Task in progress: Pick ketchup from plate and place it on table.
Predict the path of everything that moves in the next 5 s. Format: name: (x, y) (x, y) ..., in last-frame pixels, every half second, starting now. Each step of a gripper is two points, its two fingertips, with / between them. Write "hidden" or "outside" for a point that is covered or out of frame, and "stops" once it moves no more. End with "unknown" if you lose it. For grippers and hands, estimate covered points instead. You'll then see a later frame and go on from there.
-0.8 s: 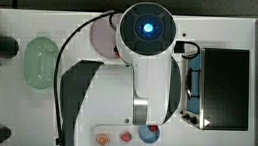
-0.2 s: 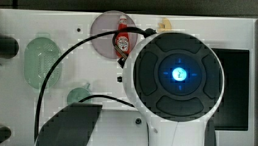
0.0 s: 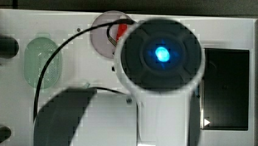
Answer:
red ketchup bottle: (123, 37) hidden hidden hidden (123, 37) (123, 36) (125, 31) (127, 27) (129, 24) hidden (144, 69)
gripper: (149, 84)/(127, 62) (137, 66)/(117, 52) (134, 56)/(115, 49) (135, 45)/(117, 42) (132, 47)/(116, 46) (130, 49)/(115, 47) (128, 46)/(116, 44) (129, 39)/(117, 38) (133, 36)/(118, 33) (141, 55)/(124, 50) (147, 85)/(134, 79)

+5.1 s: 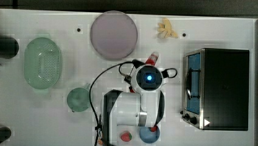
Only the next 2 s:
red ketchup bottle: (144, 75) (139, 81) stops
gripper: (146, 88)/(133, 83) (144, 93)/(129, 86) (146, 85)/(130, 76) (153, 72)/(133, 57) (152, 77)/(131, 58)

